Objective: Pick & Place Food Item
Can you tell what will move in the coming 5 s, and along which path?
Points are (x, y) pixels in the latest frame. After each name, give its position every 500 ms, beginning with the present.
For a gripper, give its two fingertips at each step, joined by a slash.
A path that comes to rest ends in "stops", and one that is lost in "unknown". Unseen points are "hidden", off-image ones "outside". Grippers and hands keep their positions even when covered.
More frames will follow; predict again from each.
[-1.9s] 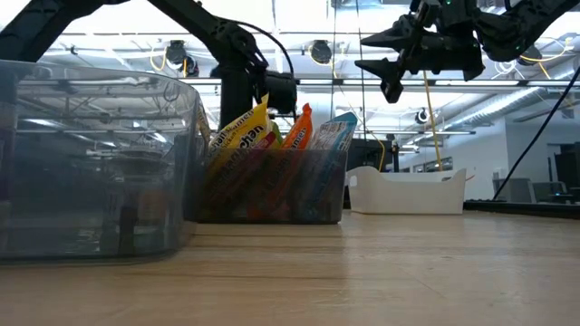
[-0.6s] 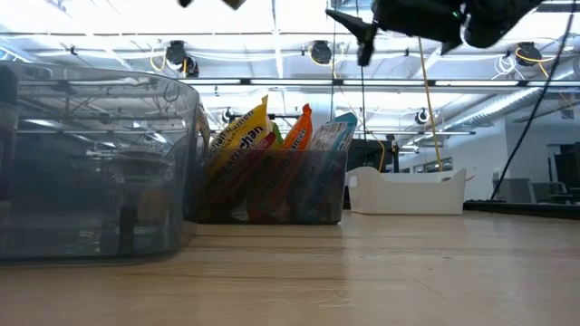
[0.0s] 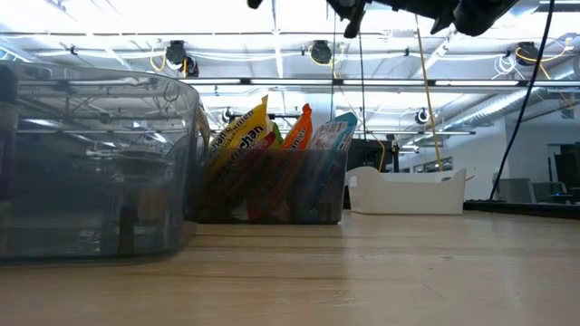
robot's left gripper: outside outside outside (315, 6)/outside (315, 12)/outside (315, 17)/outside (286, 18)/outside (287, 2)/outside outside outside outside
robot's right gripper: outside outside outside outside/(312, 5) outside/(308, 8) outside/(308, 6) outside/(312, 2) outside/(311, 4) outside/(310, 1) outside outside

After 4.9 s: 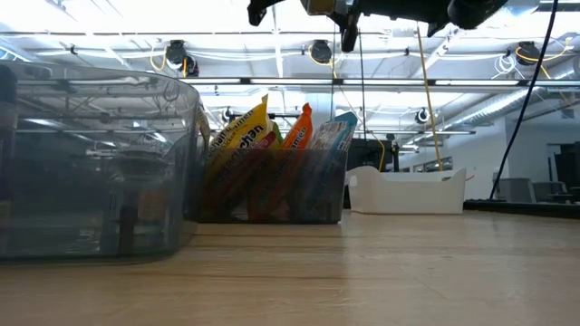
green-lidded spice jar: (318, 1) (320, 0) (313, 1) (307, 2) (303, 3) (303, 4) (301, 7) (290, 7) (237, 1) hidden hidden
robot's left gripper: outside outside outside outside outside outside (292, 6)/outside (288, 6)/outside outside outside outside
robot's right gripper: outside outside outside outside outside outside outside/(292, 3) outside/(291, 10) outside/(297, 13) (299, 19)/(301, 56) outside/(302, 46)

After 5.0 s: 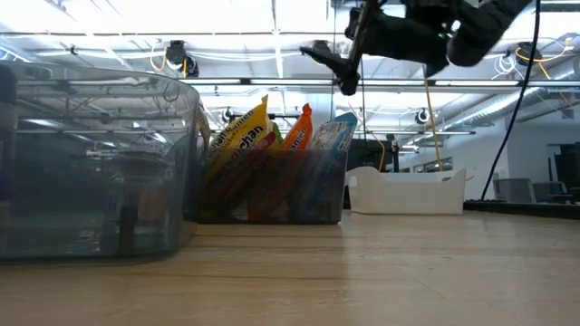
green-lidded spice jar: hidden (184, 0) (131, 13) (113, 38) (76, 73) (83, 111) (92, 142) (100, 145) (88, 143) (86, 144) (92, 145)
robot's left gripper: outside outside outside (112, 22)/outside (82, 61)/(108, 34) (83, 102)/(113, 85) (94, 122)/(125, 109) (102, 124)/(136, 110) (89, 125)/(122, 109) (81, 118)/(114, 97) (76, 77)/(111, 25)
robot's right gripper: outside/(302, 46) outside/(328, 3) outside outside outside outside outside outside outside outside outside/(355, 3)

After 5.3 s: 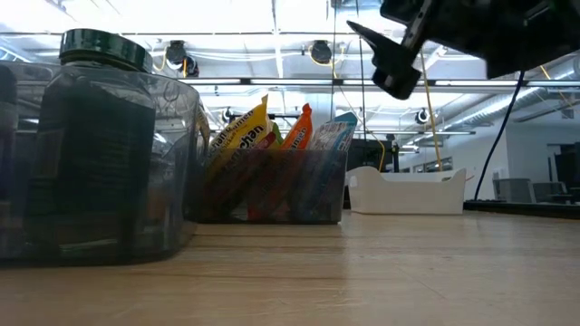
robot's left gripper: outside outside outside (157, 26)/(157, 24) (153, 55)/(153, 55) (141, 51)/(141, 50) (154, 60)/(154, 59) (157, 77)/(157, 76) (158, 83)/(158, 81) (157, 104)/(157, 103) (157, 103)/(157, 102)
robot's right gripper: outside/(349, 20) outside/(358, 15) (402, 32)/(402, 33) (424, 69)/(424, 69) (438, 69)/(438, 69) (452, 75)/(452, 75) (436, 95)/(436, 95) stops

